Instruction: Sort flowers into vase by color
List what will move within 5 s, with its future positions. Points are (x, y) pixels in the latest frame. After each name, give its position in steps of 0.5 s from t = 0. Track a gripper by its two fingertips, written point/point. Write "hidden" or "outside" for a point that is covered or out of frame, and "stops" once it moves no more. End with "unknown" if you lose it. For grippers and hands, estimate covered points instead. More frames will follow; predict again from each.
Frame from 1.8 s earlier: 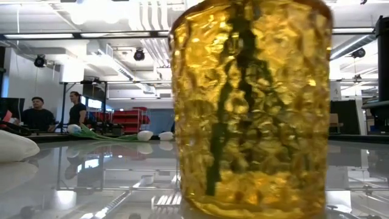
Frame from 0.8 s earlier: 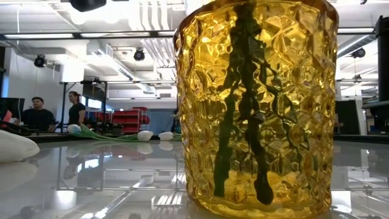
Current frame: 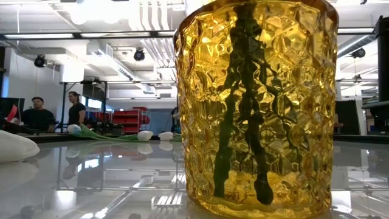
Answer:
white tulip: (13, 147) (13, 147) (18, 146) (19, 74) (56, 16) (127, 22) (148, 17) hidden hidden hidden hidden
robot's left gripper: outside outside outside outside (107, 4)/(107, 4) outside outside outside outside outside outside

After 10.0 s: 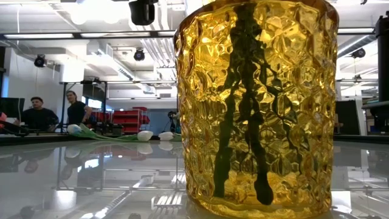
blue tulip: (90, 133) (90, 133) (90, 133) (90, 133) (90, 133) (90, 133) (92, 132) (106, 102) hidden hidden hidden
robot's left gripper: outside (186, 5)/outside (168, 55)/(175, 44) (124, 100)/(134, 97) (100, 128)/(109, 126) (92, 137)/(101, 136) (95, 136)/(96, 136) (119, 92)/(119, 92) outside outside outside

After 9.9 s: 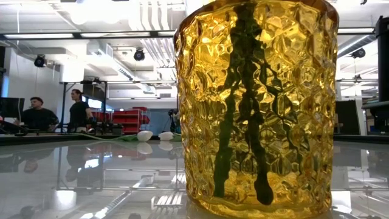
robot's left gripper: outside outside outside outside outside outside outside outside (138, 37)/(144, 34) (118, 65)/(120, 63) (126, 93)/(126, 91)
robot's right gripper: outside outside outside outside outside outside outside outside (237, 6)/(238, 21) (231, 101)/(234, 102) (250, 113)/(253, 112)

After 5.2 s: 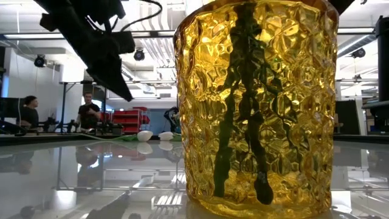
white tulip: (177, 137) (177, 137) hidden hidden hidden hidden hidden (310, 108) hidden hidden hidden
robot's left gripper: (130, 99)/(130, 98) (130, 100)/(130, 99) (140, 86)/(141, 85) (142, 85)/(143, 85) (146, 83)/(147, 82) (144, 84)/(145, 83) (133, 91)/(134, 90) (133, 90)/(133, 90) (140, 82)/(140, 80) (166, 51)/(168, 45) (170, 40)/(172, 33)
robot's right gripper: (253, 129)/(256, 128) (255, 151)/(257, 150) (282, 147)/(282, 147) (339, 130)/(339, 130) (268, 137)/(273, 138) (253, 149)/(257, 148) (250, 139)/(250, 139) (251, 76)/(251, 76) outside outside outside

